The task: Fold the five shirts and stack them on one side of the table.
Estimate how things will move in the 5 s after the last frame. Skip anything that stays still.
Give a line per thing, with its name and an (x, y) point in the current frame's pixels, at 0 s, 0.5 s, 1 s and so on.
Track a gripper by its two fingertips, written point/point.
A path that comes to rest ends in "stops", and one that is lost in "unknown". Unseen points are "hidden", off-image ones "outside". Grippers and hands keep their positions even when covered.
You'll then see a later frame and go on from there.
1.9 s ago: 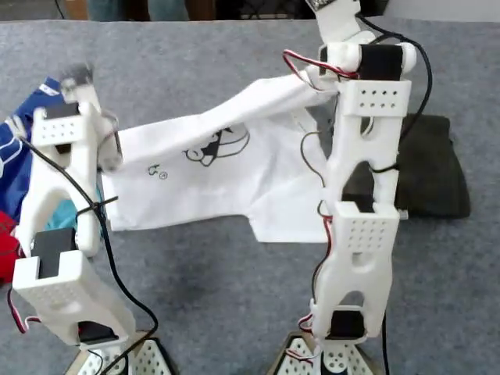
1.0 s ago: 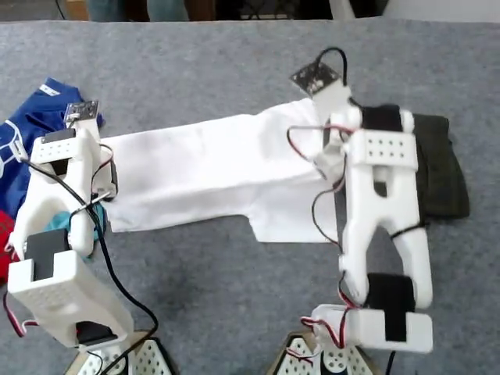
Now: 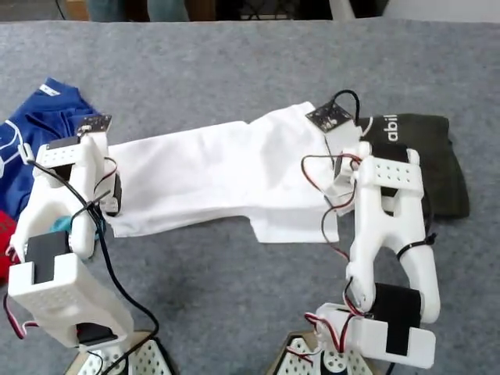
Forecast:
white t-shirt: (233, 176) (233, 177) (233, 177) (232, 177) (230, 176) (228, 176) (226, 177) (225, 177) (224, 177) stops
left gripper: (108, 217)/(113, 216) (98, 218)/(131, 220) (95, 186)/(105, 184) (107, 184)/(113, 182) (101, 178)/(107, 176) (94, 172)/(100, 169) (85, 162)/(90, 160) (87, 159)/(93, 157) (93, 158)/(99, 156) (97, 162)/(103, 160) (98, 191)/(104, 189)
right gripper: (338, 214)/(343, 211) (336, 203)/(348, 202) (286, 184)/(303, 181) (284, 209)/(303, 202) (274, 217)/(291, 210) (271, 216)/(285, 210) (293, 177)/(305, 174) (298, 158)/(309, 156) (300, 145)/(309, 143) (304, 131)/(313, 128) (313, 127)/(325, 125)

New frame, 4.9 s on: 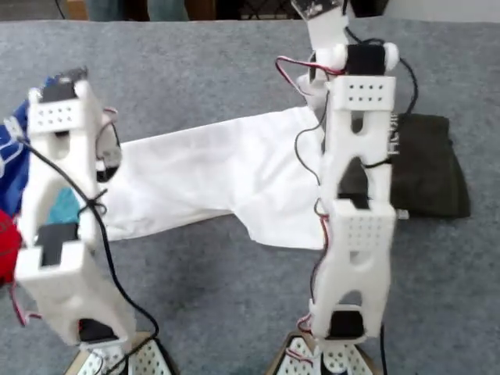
white t-shirt: (222, 176) (219, 176) (219, 176) (219, 176) (218, 175) (215, 174) (206, 170) (202, 168) stops
left gripper: (98, 183)/(105, 181) (95, 222)/(102, 220) (93, 221)/(100, 219) (92, 220)/(98, 219) (91, 221)/(97, 219) (88, 219)/(95, 218) (84, 206)/(91, 204) stops
right gripper: (315, 114)/(325, 111) (308, 180)/(327, 181) (288, 249)/(306, 252) (280, 274)/(298, 277) (286, 261)/(298, 262) (293, 237)/(298, 235) (287, 194)/(293, 192) (266, 172)/(271, 169) (262, 154)/(279, 152) (262, 166)/(272, 162) (241, 160)/(249, 157)

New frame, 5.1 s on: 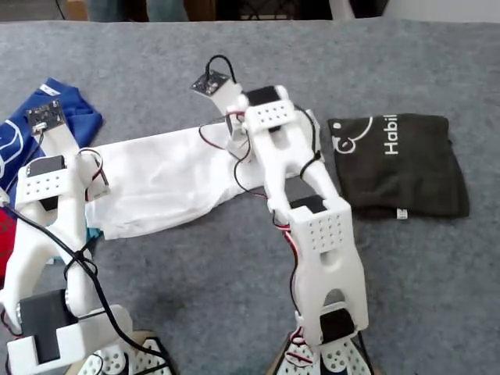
white t-shirt: (199, 167) (198, 167) (198, 167) (198, 167) (198, 167) (198, 167) (198, 168) (198, 168) (213, 163) (238, 154) (254, 149)
teal t-shirt: (64, 213) (64, 213) (64, 213) (19, 218) (17, 222) (15, 225) stops
left gripper: (85, 208)/(91, 206) (84, 206)/(118, 190) (42, 226)/(70, 212) outside outside (73, 202)/(109, 194) (87, 205)/(109, 200) (100, 205)/(107, 203) (150, 188)/(156, 186) (232, 159)/(239, 158) (285, 142)/(293, 141)
right gripper: (237, 159)/(245, 156) (273, 136)/(281, 132) (280, 151)/(287, 148) (281, 151)/(289, 148) (281, 153)/(289, 150) (281, 156)/(289, 153) (281, 157)/(289, 154) (293, 153)/(302, 149) (345, 153)/(355, 150) (418, 156)/(429, 156) (465, 159)/(476, 160)

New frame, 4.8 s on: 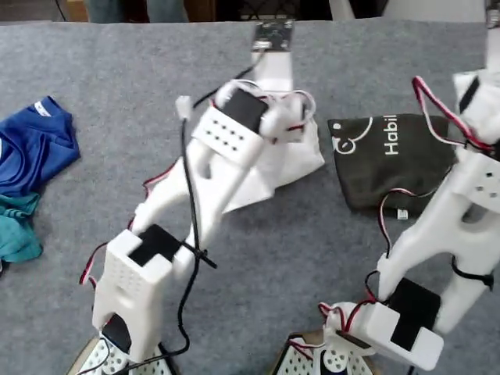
white t-shirt: (253, 148) (256, 151) (258, 153) (259, 154) (259, 154) (259, 154) (262, 151) stops
left gripper: (282, 142)/(289, 141) (290, 141)/(298, 140) (290, 132)/(305, 127) (278, 111)/(309, 98) (120, 142)/(135, 135) (109, 138)/(117, 134) (111, 137)/(119, 131) (124, 135)/(133, 129) (183, 133)/(191, 129) (201, 132)/(207, 130) (177, 129)/(193, 121)
right gripper: (462, 159)/(473, 159) (469, 161)/(481, 161) (470, 161)/(482, 161) (462, 158)/(474, 159) (295, 120)/(308, 117) (243, 155)/(251, 151) (295, 147)/(304, 144) (334, 145)/(343, 142) (316, 166)/(327, 163) (311, 166)/(321, 162) (312, 138)/(321, 134)

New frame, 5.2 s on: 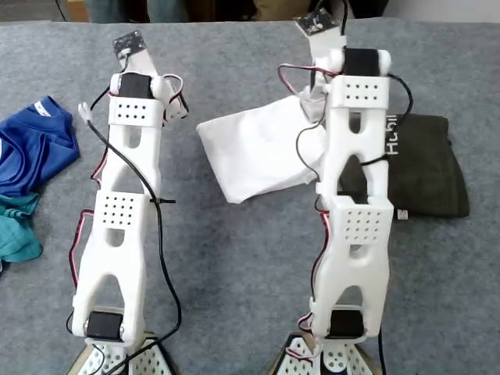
white t-shirt: (262, 148) (262, 148) (263, 149) (264, 149) (265, 149) (265, 149) (265, 149) (265, 149) (266, 148) (302, 119) (337, 90)
left gripper: (163, 127)/(187, 115) (174, 131)/(202, 118) (171, 129)/(199, 115) (168, 127)/(196, 112) (168, 126)/(195, 111) (180, 131)/(208, 121) (192, 136)/(221, 131) (201, 137)/(222, 134) (208, 136)/(215, 134) (234, 112)/(241, 109) (261, 87)/(267, 84)
right gripper: (311, 123)/(321, 120) (279, 157)/(297, 152) (279, 162)/(296, 155) (280, 167)/(295, 158) (280, 171)/(294, 160) (280, 171)/(293, 161) (280, 171)/(293, 161) (281, 171)/(292, 162) (281, 170)/(291, 162) (317, 150)/(327, 144) (353, 129)/(363, 125)

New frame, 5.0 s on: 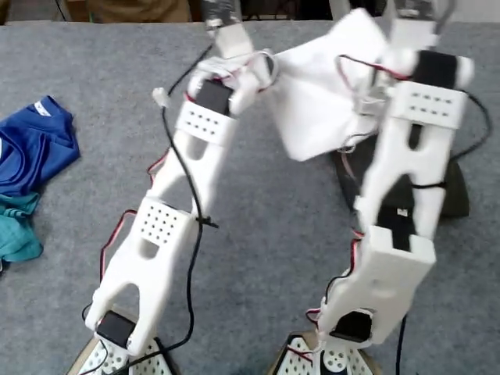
white t-shirt: (337, 90) (383, 120) (422, 153) (440, 177) (439, 178) (438, 178) (437, 178) (425, 172) (413, 167) (407, 165) (402, 163)
left gripper: (261, 87)/(267, 84) (308, 120)/(315, 117) (315, 126)/(331, 117) (230, 102)/(260, 85) (139, 105)/(168, 91) (110, 128)/(138, 116) (81, 152)/(107, 142) (81, 152)/(107, 142) (81, 152)/(107, 142) outside outside
right gripper: (353, 129)/(363, 125) (403, 147)/(413, 145) (437, 161)/(447, 158) (422, 159)/(435, 155) (389, 153)/(403, 150) (382, 157)/(393, 154) (374, 160)/(383, 158) (364, 150)/(373, 148) (353, 139)/(362, 137) (343, 131)/(355, 129) (334, 124)/(348, 121)

